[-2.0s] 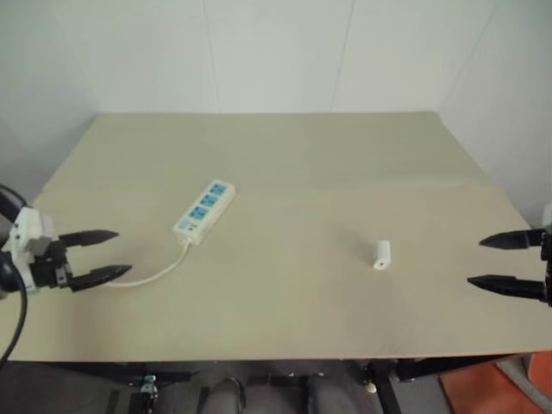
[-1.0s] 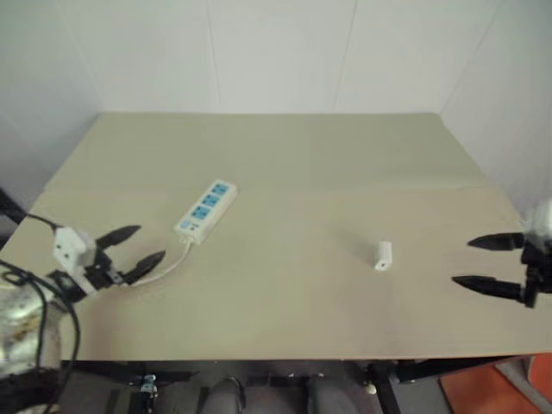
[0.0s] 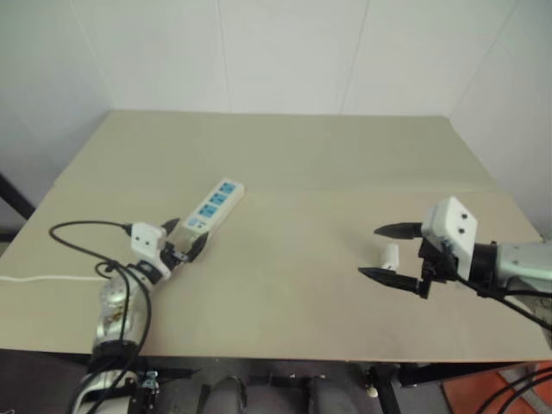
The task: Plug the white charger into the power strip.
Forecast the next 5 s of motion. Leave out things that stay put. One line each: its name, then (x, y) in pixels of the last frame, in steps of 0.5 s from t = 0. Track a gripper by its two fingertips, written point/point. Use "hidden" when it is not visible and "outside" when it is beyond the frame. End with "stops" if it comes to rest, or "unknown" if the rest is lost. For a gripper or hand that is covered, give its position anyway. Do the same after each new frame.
white power strip with blue sockets: (214, 210) (215, 210) (216, 210) (214, 213) (226, 221) (275, 250) (293, 262) stops
white charger: (390, 258) (390, 258) (390, 258) (388, 259) (389, 259) (390, 259) (386, 258) (385, 258) (384, 257) (379, 251) (368, 234)
left gripper: (180, 217)/(209, 231) (187, 215)/(214, 228) (191, 215)/(217, 228) (192, 218)/(217, 230) (202, 224)/(223, 238) (244, 241)/(255, 266) (261, 248)/(267, 275) stops
right gripper: (373, 231)/(358, 269) (373, 234)/(357, 272) (374, 235)/(357, 273) (372, 238)/(355, 274) (374, 238)/(360, 276) (387, 237)/(390, 279) (380, 252)/(411, 275) (370, 265)/(404, 276) (364, 263)/(397, 271) (361, 255)/(386, 261) (355, 234)/(369, 243)

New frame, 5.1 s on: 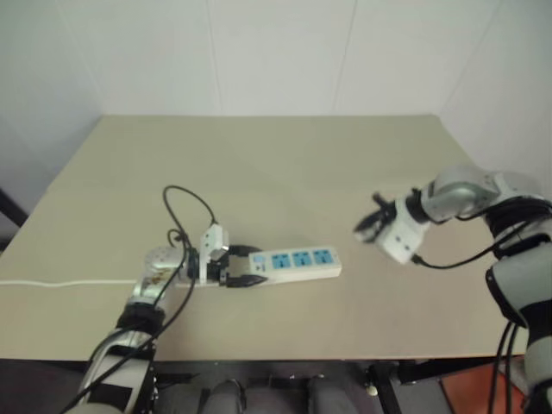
white power strip with blue sockets: (295, 265) (309, 280) (312, 285) stops
white charger: (366, 231) (340, 202) (304, 239) (299, 251) (295, 259) (297, 262) (300, 265) (299, 268) stops
left gripper: (262, 251)/(268, 279) (276, 259)/(277, 291) (280, 263)/(279, 294) (281, 264)/(280, 294) (281, 265)/(281, 294) (282, 265)/(282, 294) (283, 265)/(283, 295) (281, 265)/(281, 295) (280, 266)/(280, 296) (281, 262)/(280, 295) (254, 255)/(252, 294)
right gripper: (354, 230)/(366, 240) (331, 190)/(327, 207) (295, 223)/(291, 236) (290, 235)/(286, 248) (286, 243)/(282, 257) (289, 247)/(285, 260) (292, 251)/(288, 264) (291, 253)/(288, 267) (292, 253)/(288, 278) (303, 256)/(299, 290) (359, 260)/(357, 300)

